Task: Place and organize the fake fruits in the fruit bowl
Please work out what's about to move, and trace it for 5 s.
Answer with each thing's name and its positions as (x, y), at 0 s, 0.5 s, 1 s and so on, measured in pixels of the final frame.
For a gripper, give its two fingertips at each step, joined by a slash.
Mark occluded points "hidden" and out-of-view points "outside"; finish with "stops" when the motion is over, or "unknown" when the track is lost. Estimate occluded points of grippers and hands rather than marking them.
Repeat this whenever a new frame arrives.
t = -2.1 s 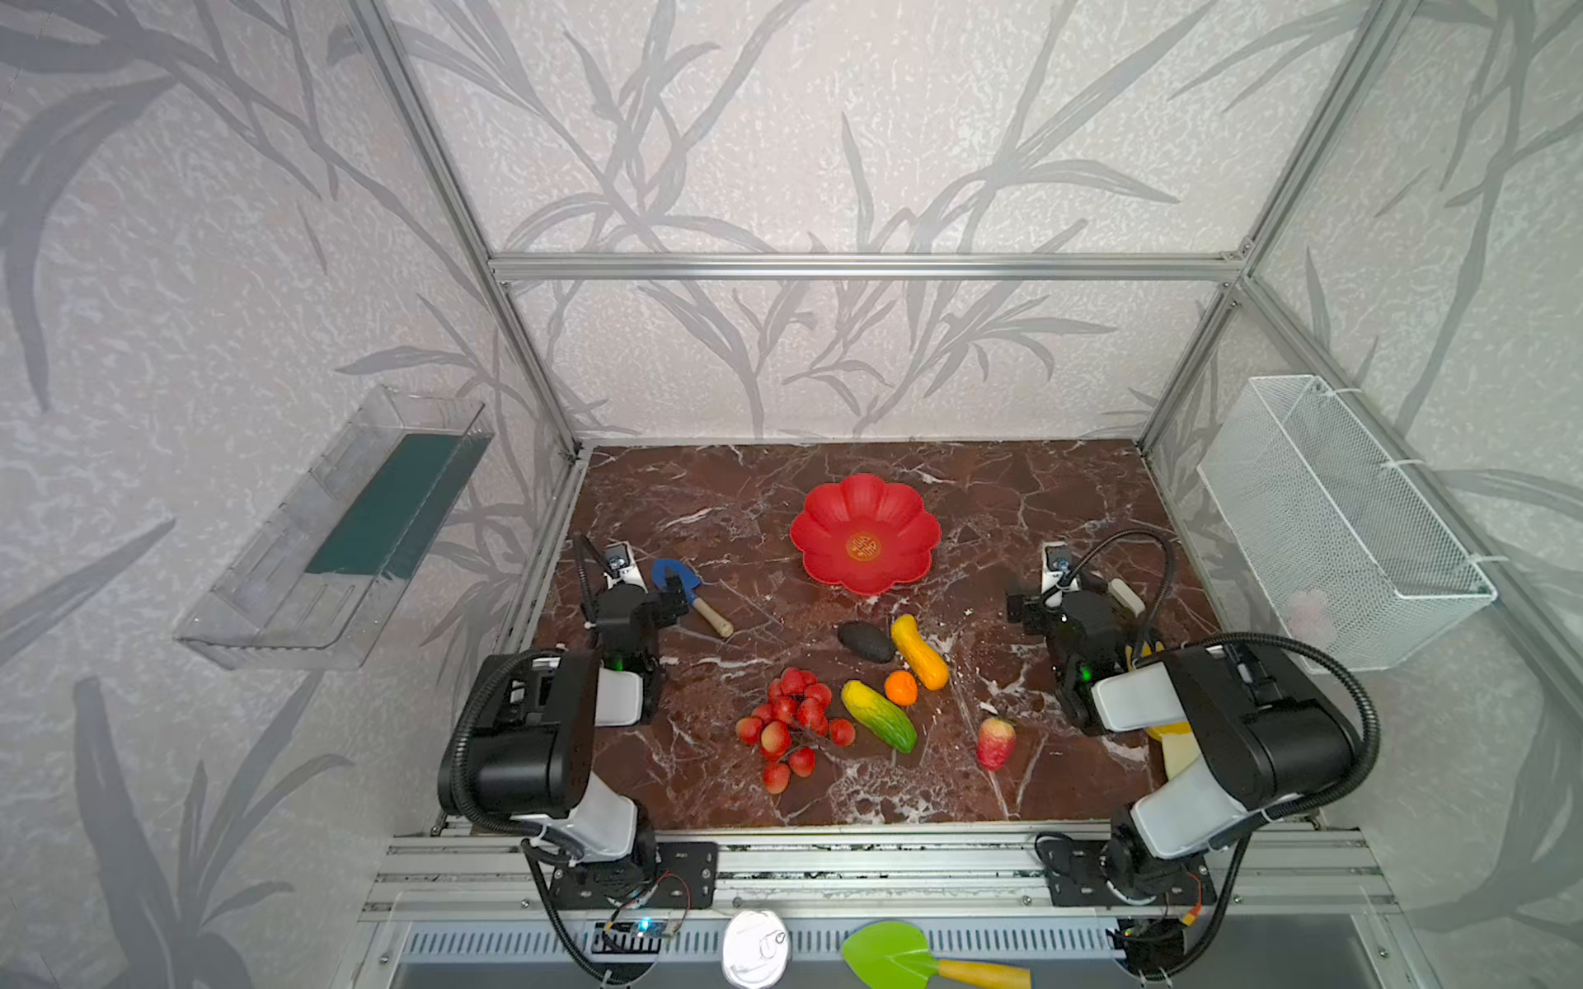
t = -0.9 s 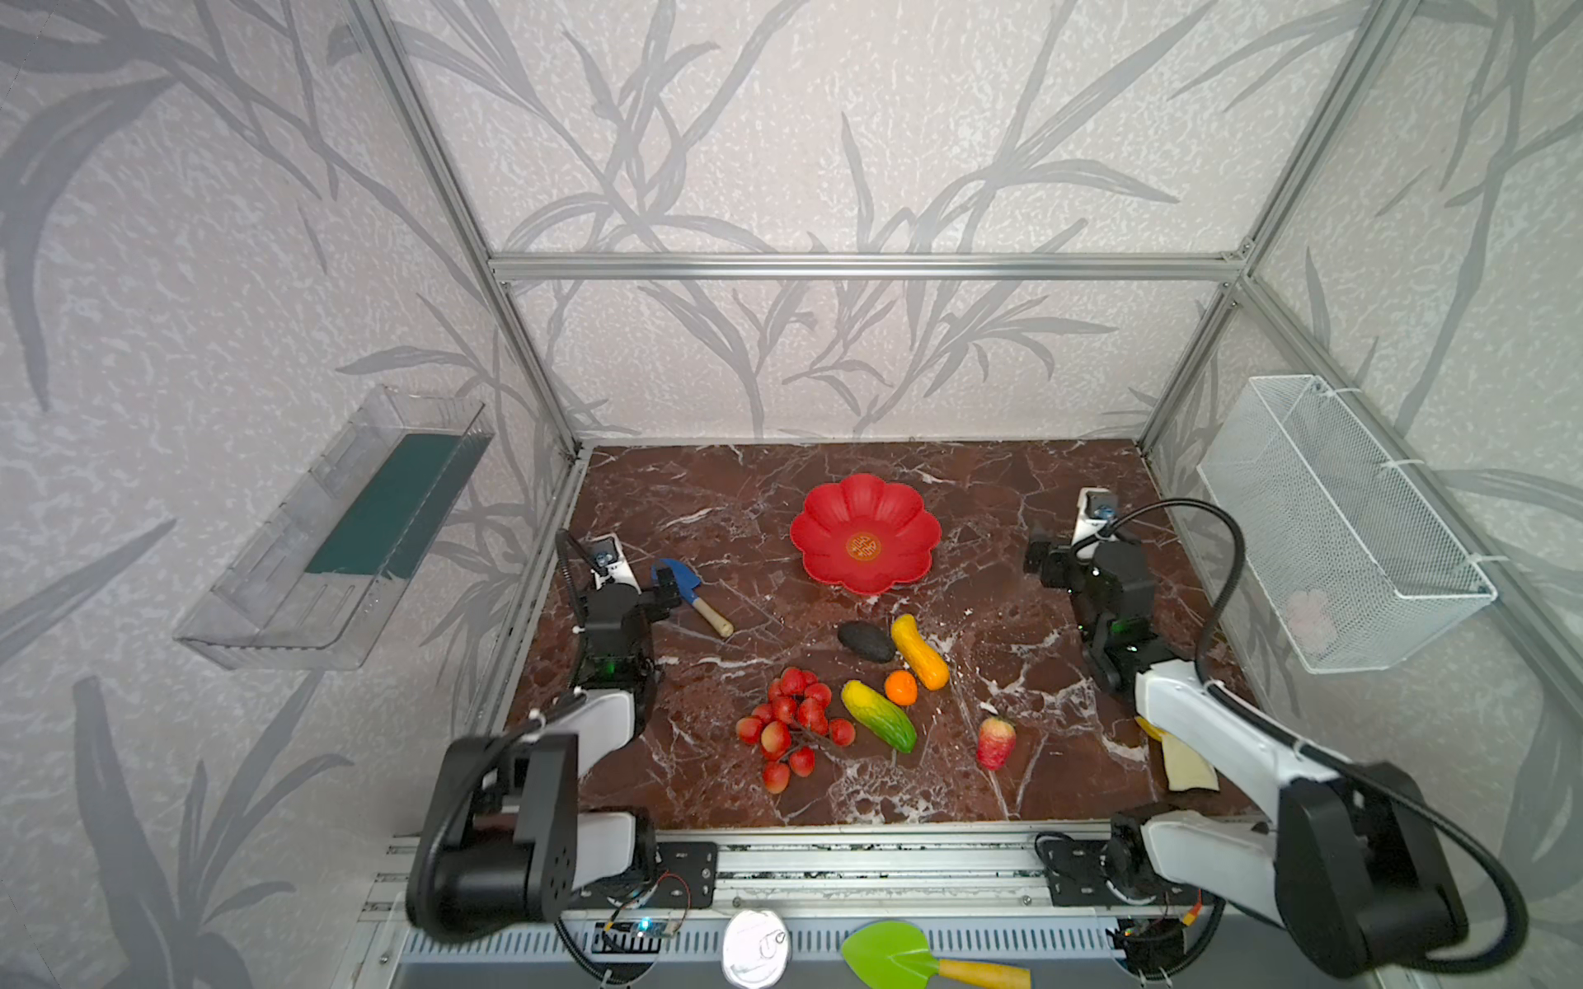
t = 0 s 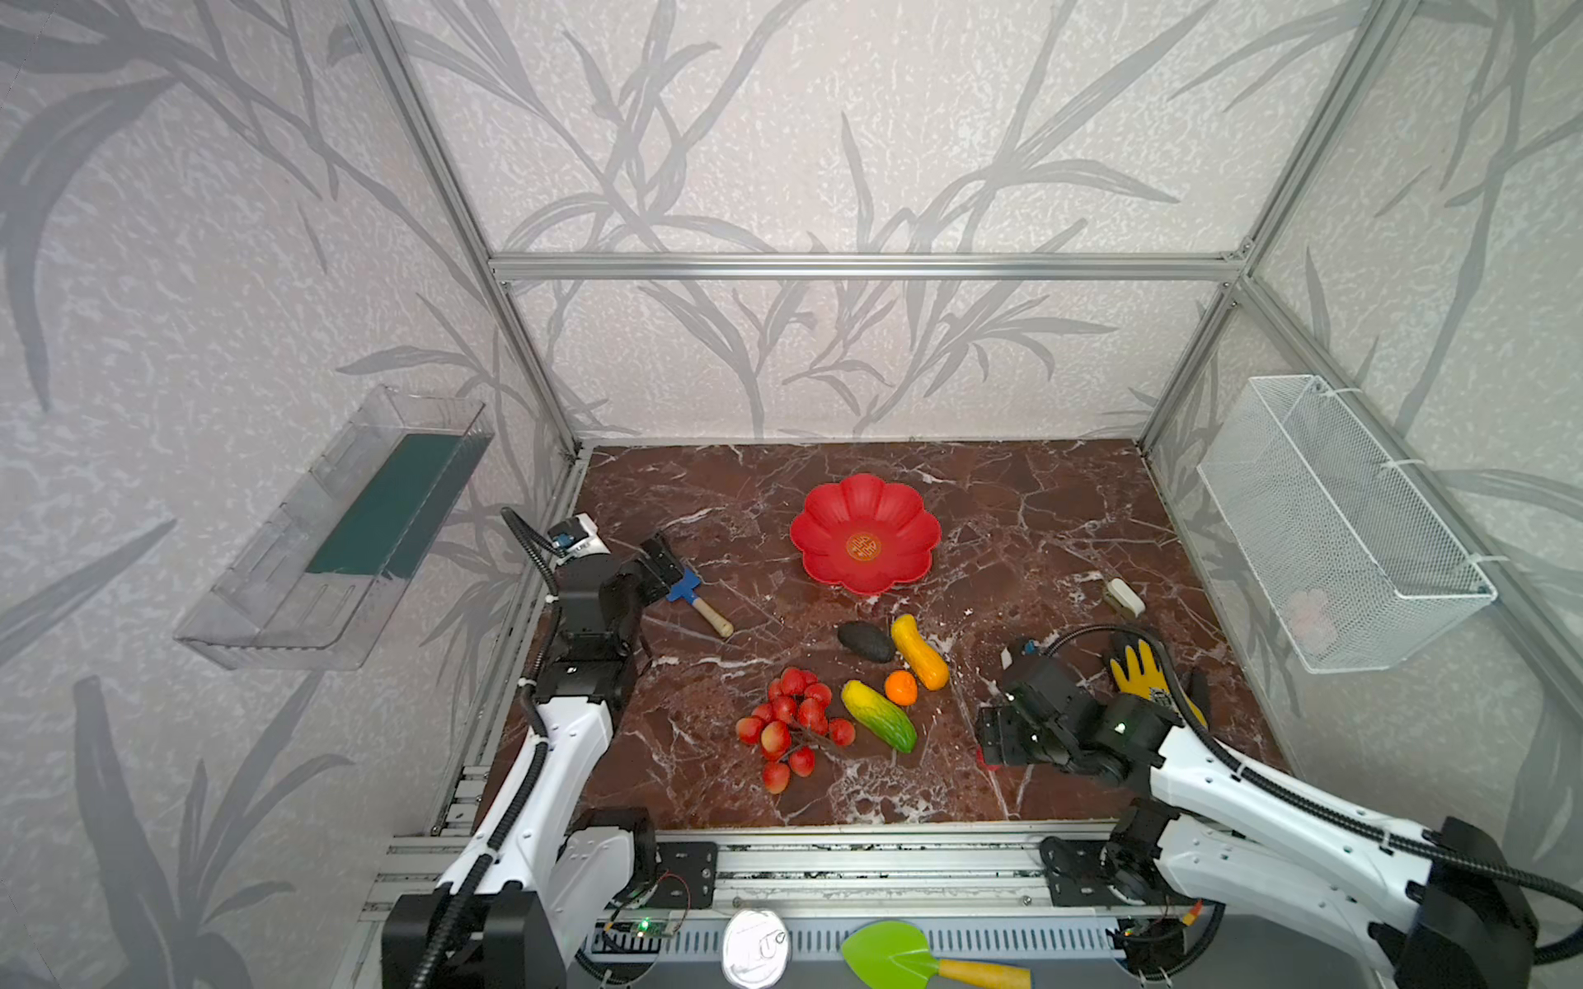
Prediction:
dark avocado: (866, 640) (866, 640) (866, 640) (866, 640) (866, 640) (866, 640) (866, 640) (867, 640) (870, 638) (870, 633) (859, 593)
robot's left gripper: (610, 563)/(660, 534) (607, 566)/(657, 536) (613, 577)/(662, 547) (630, 604)/(677, 577) (661, 608)/(700, 584) (757, 614)/(799, 601) (823, 639)/(869, 635) (840, 642)/(890, 638) (850, 641)/(891, 636) (861, 634)/(886, 631) (828, 553)/(852, 550)
robot's right gripper: (978, 729)/(1027, 727) (978, 731)/(1004, 732) (927, 592)/(951, 588) (856, 532)/(876, 526) (848, 540)/(878, 530) (910, 519)/(965, 510) (964, 574)/(1022, 567) (971, 577)/(1029, 569) (973, 582)/(1031, 574) (974, 582)/(1032, 573) (957, 599)/(1009, 591)

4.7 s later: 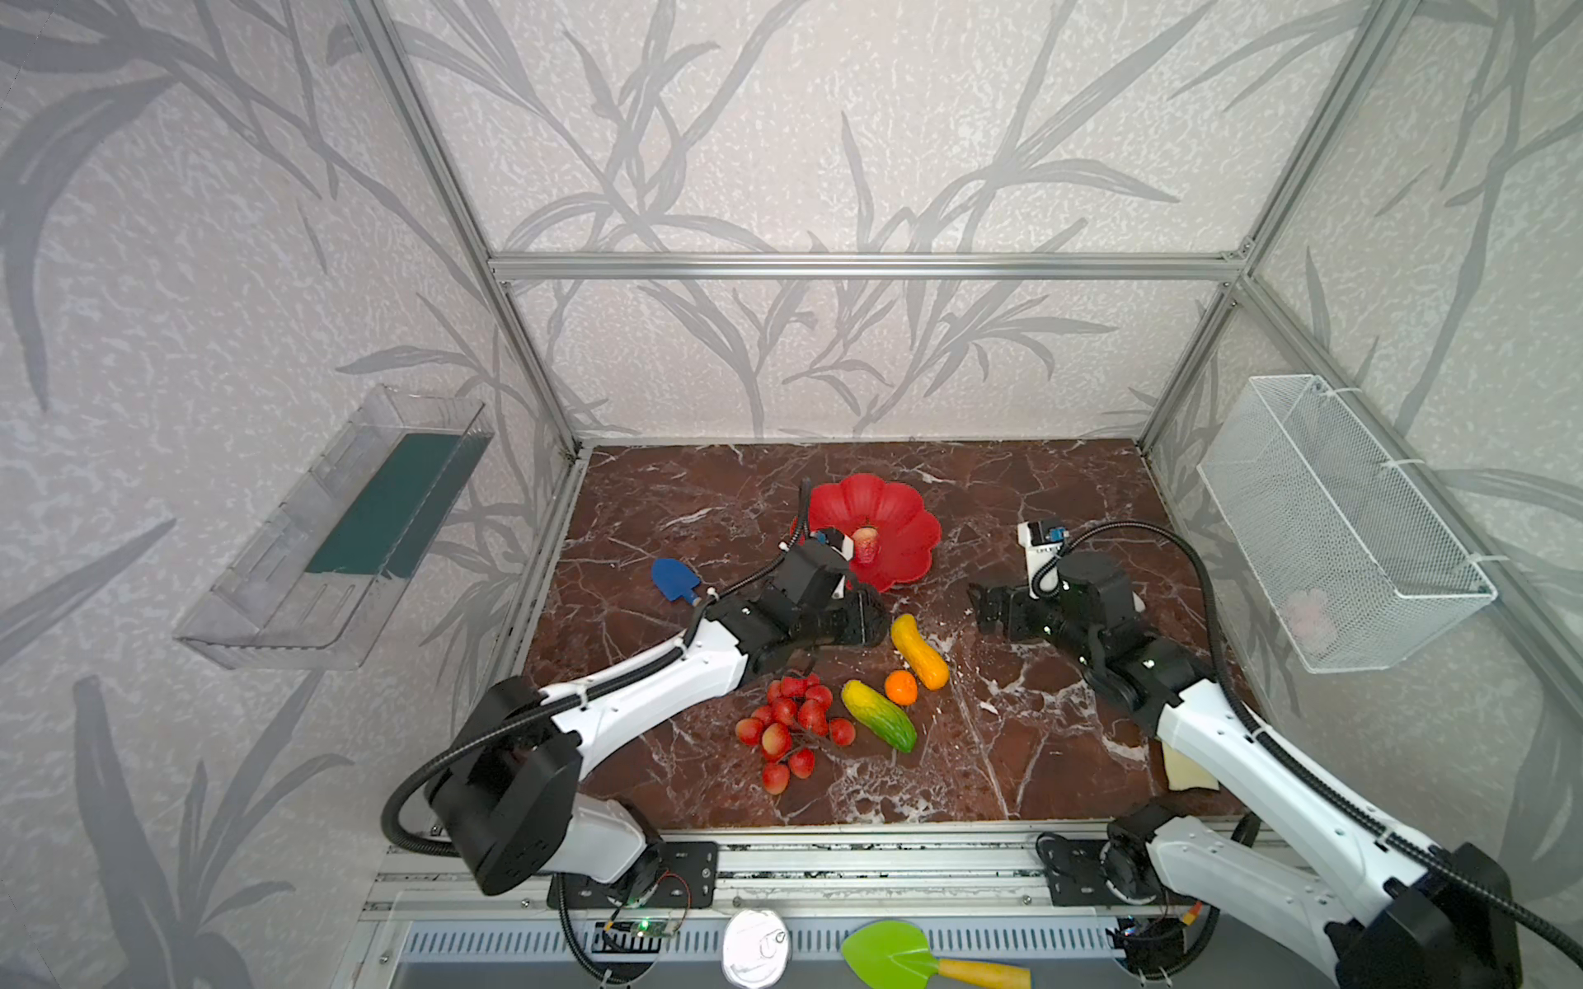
dark avocado: (873, 621) (853, 579) (836, 547) stops
yellow-orange squash: (918, 650) (918, 650) (918, 650) (919, 650) (934, 642) (914, 548) (893, 541) stops
robot's left gripper: (858, 612)/(883, 611) (825, 540)/(849, 537) (827, 548)/(858, 544) (806, 496)/(848, 492) (720, 548)/(774, 541) (709, 599)/(758, 588) (724, 625)/(764, 613) (790, 663)/(834, 659) (845, 697)/(893, 701) (861, 708)/(910, 713) (876, 707)/(900, 708)
robot's right gripper: (971, 585)/(1028, 576) (950, 611)/(999, 604) (919, 642)/(960, 632) (894, 644)/(927, 635) (917, 636)/(936, 630) (900, 536)/(919, 532) (878, 538)/(904, 533) (900, 544)/(942, 535) (947, 598)/(1002, 586) stops

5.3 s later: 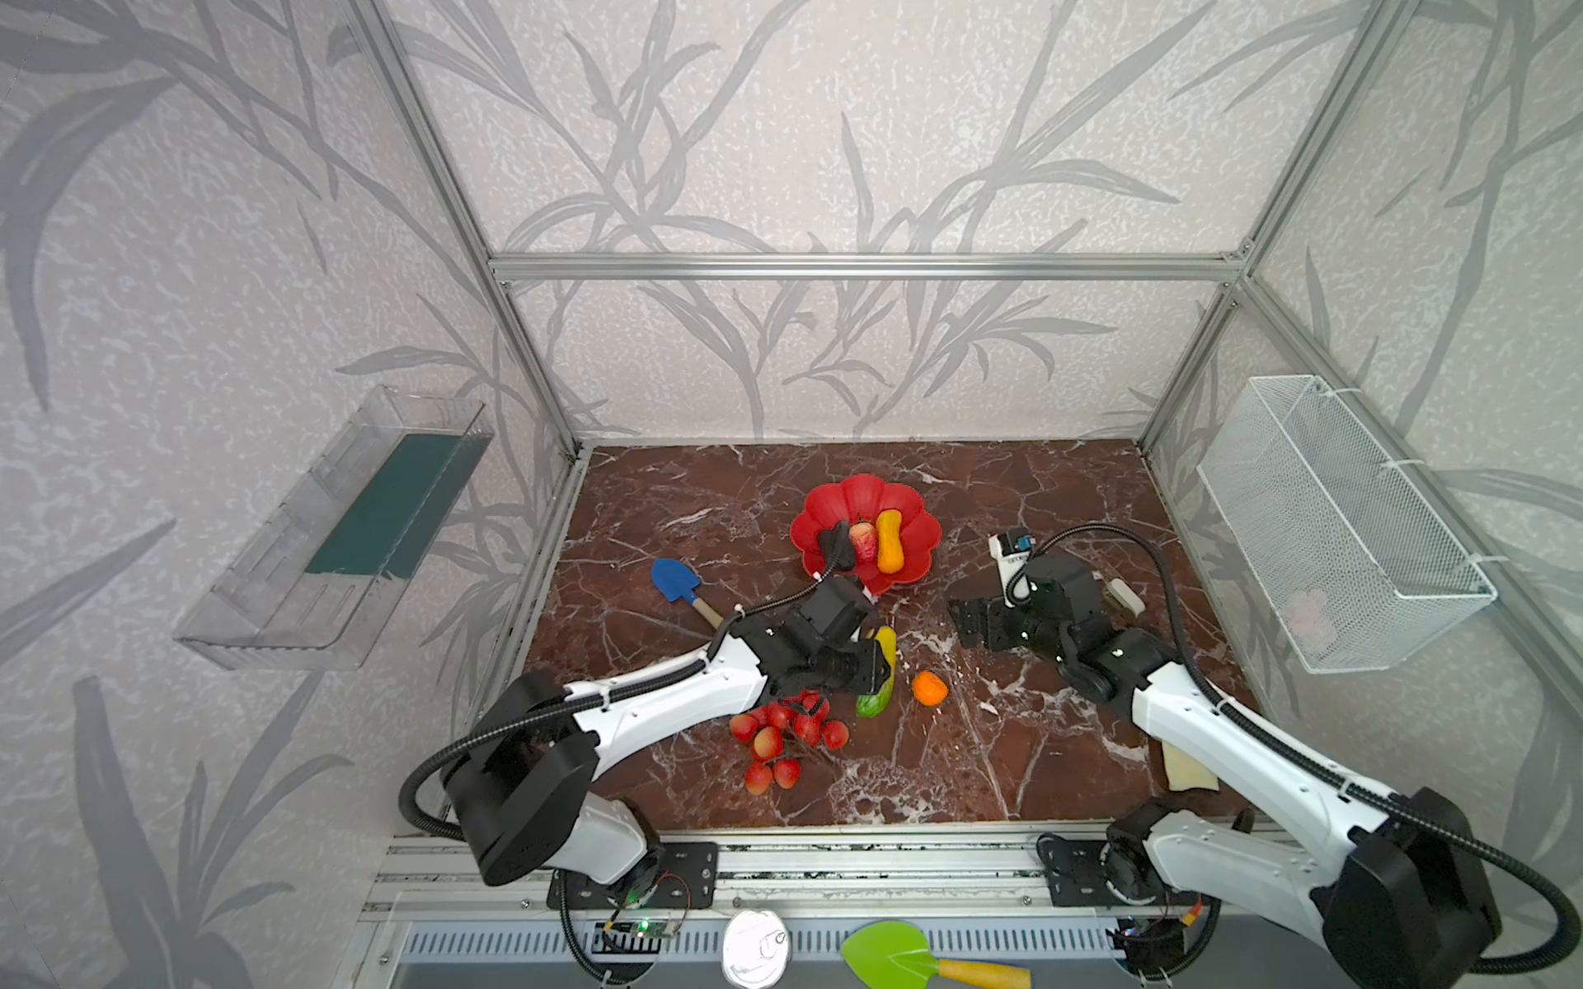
green-yellow papaya: (876, 673) (908, 529) (905, 544) (898, 548) (898, 546) (898, 546) (898, 546) (898, 546) hidden hidden (903, 546)
small orange: (927, 687) (927, 687) (927, 687) (927, 687) hidden hidden hidden hidden hidden hidden (866, 564)
robot's left gripper: (867, 668)/(888, 669) (901, 527)/(918, 528) (895, 541)/(918, 541) (888, 494)/(923, 496) (773, 518)/(826, 521) (702, 560)/(761, 555) (688, 586)/(746, 579) (690, 609)/(745, 605) (703, 621)/(755, 623) (771, 630)/(802, 648) (842, 723)/(855, 753)
robot's right gripper: (951, 602)/(1007, 591) (960, 605)/(1015, 595) (962, 618)/(1018, 609) (943, 640)/(993, 629) (911, 689)/(953, 676) (903, 694)/(929, 686) (891, 635)/(912, 626) (846, 571)/(865, 561) (843, 568)/(870, 555) (862, 545)/(910, 528) (903, 578)/(954, 561)

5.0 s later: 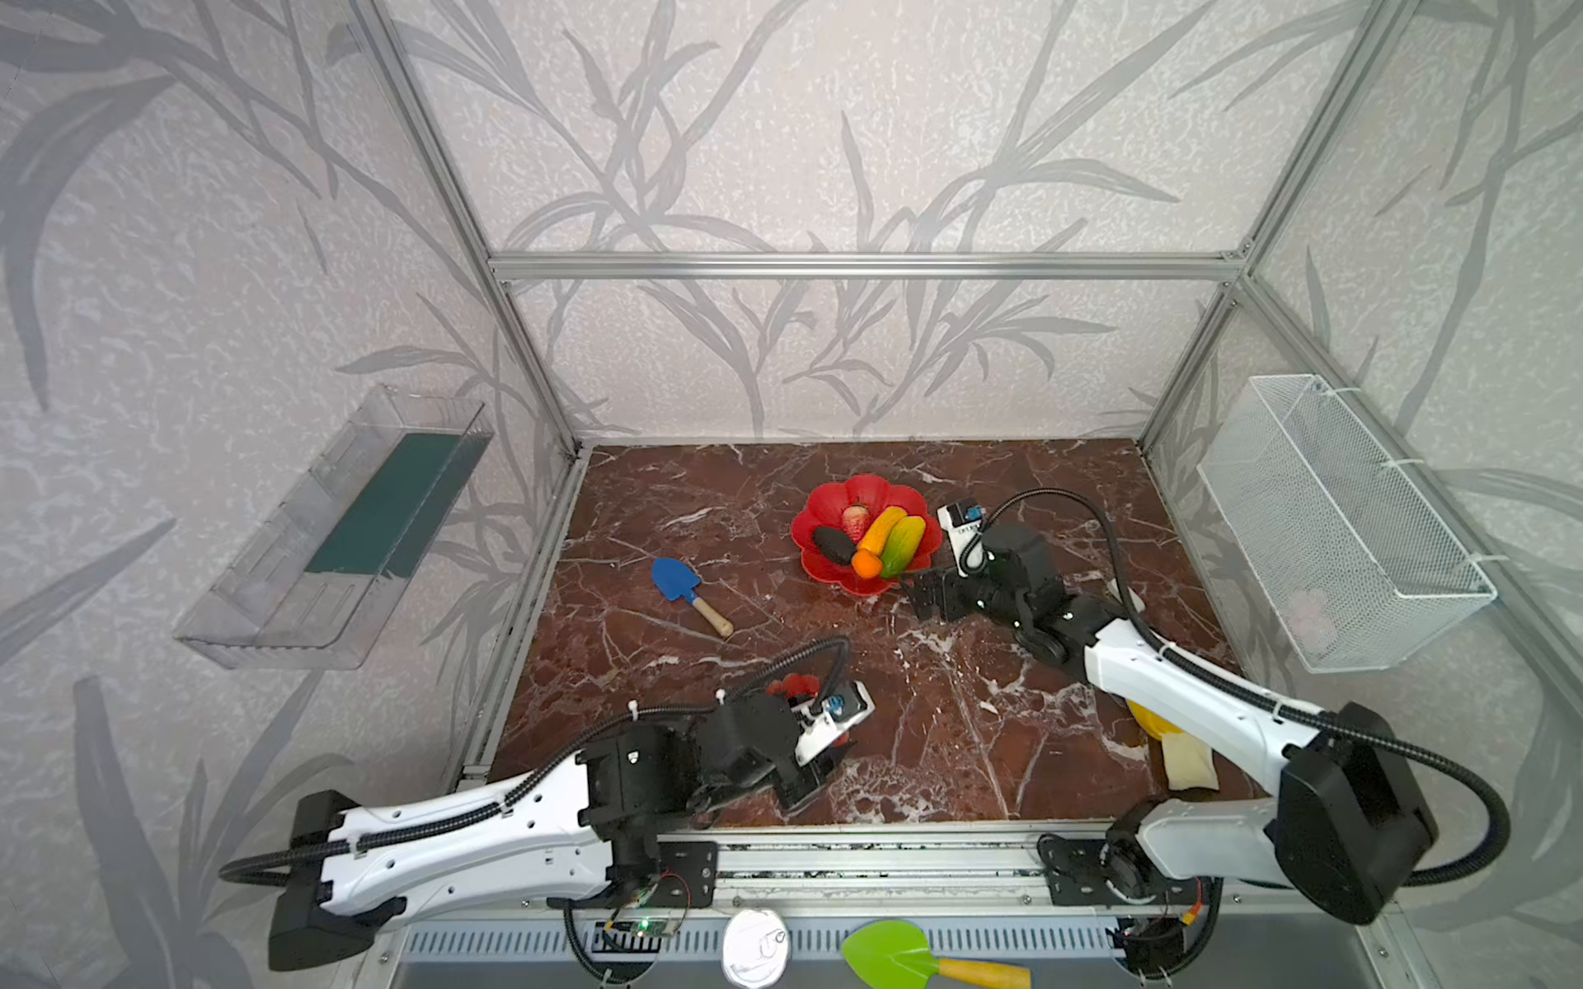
bunch of red berries: (784, 729) (784, 729) (784, 729) (784, 729) (784, 729) (781, 732) (765, 739) (806, 635) (844, 517) (845, 528) (846, 532)
robot's left gripper: (841, 717)/(855, 747) (834, 752)/(841, 783) (826, 740)/(835, 774) (735, 597)/(792, 638) (690, 575)/(760, 609) (676, 578)/(748, 609) (673, 579)/(746, 609) (681, 583)/(753, 617) (722, 592)/(785, 641) (736, 594)/(796, 645) (647, 585)/(717, 590)
robot's right gripper: (902, 576)/(953, 559) (915, 586)/(967, 570) (921, 593)/(971, 578) (866, 710)/(896, 688) (823, 793)/(843, 773) (800, 784)/(817, 769) (802, 766)/(804, 764) (846, 628)/(848, 627) (868, 525)/(870, 525) (869, 533)/(889, 532) (939, 544)/(987, 531)

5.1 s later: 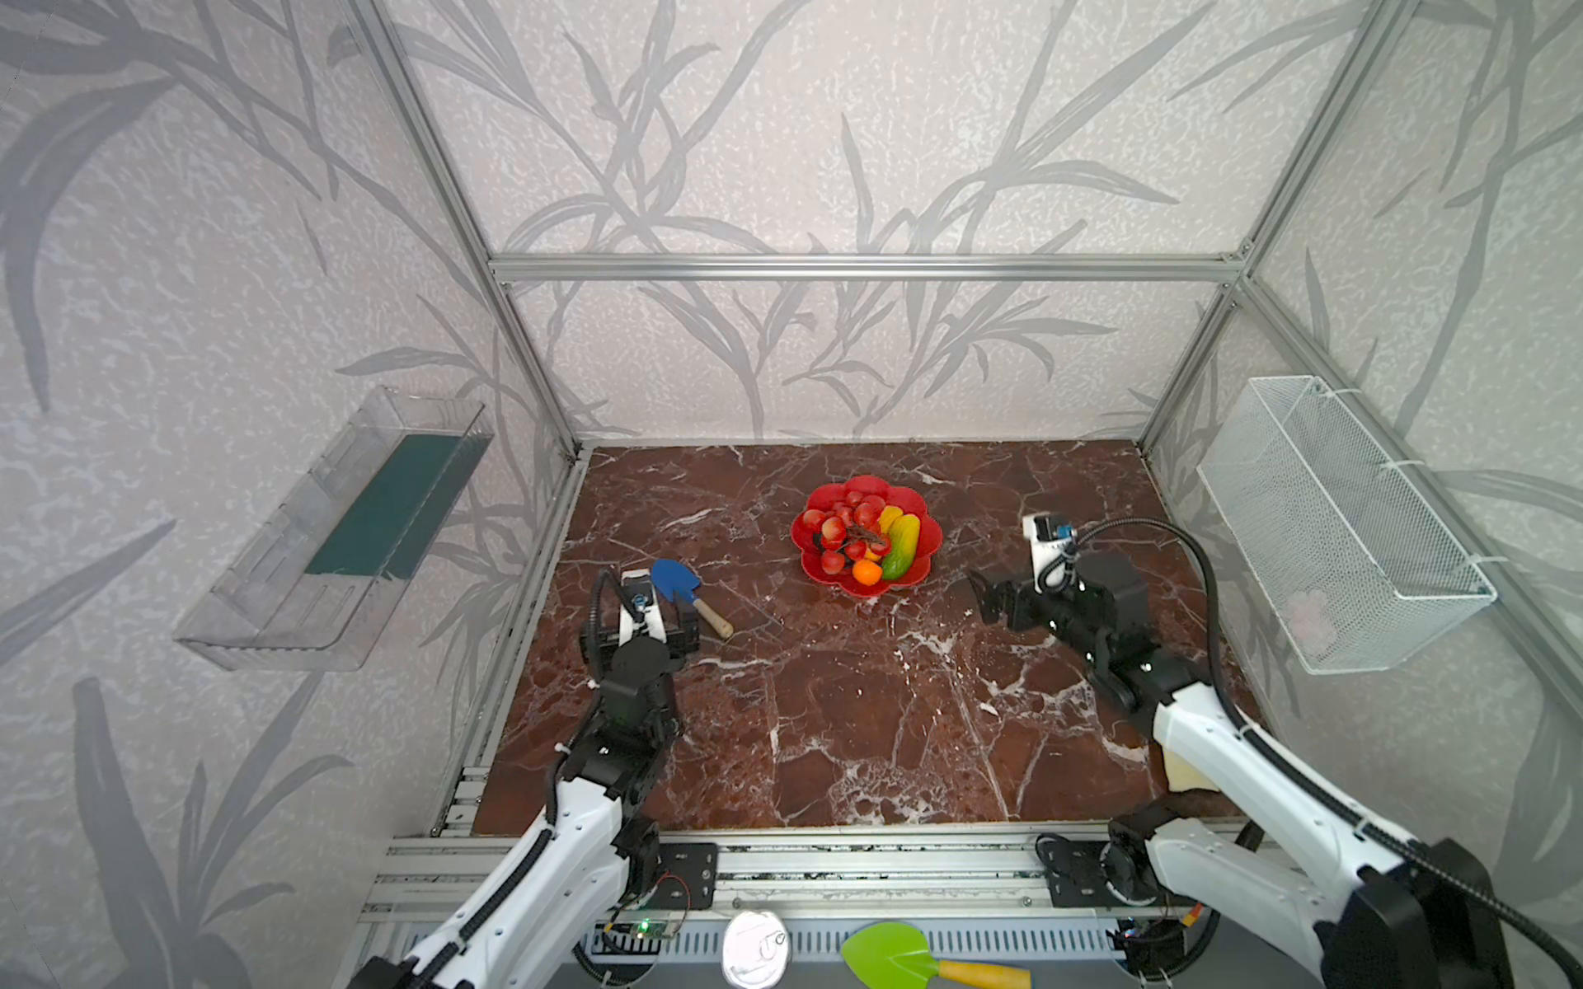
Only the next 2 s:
robot's right gripper: (974, 572)/(1029, 558) (1018, 599)/(1077, 593) (1010, 578)/(1067, 569) stops

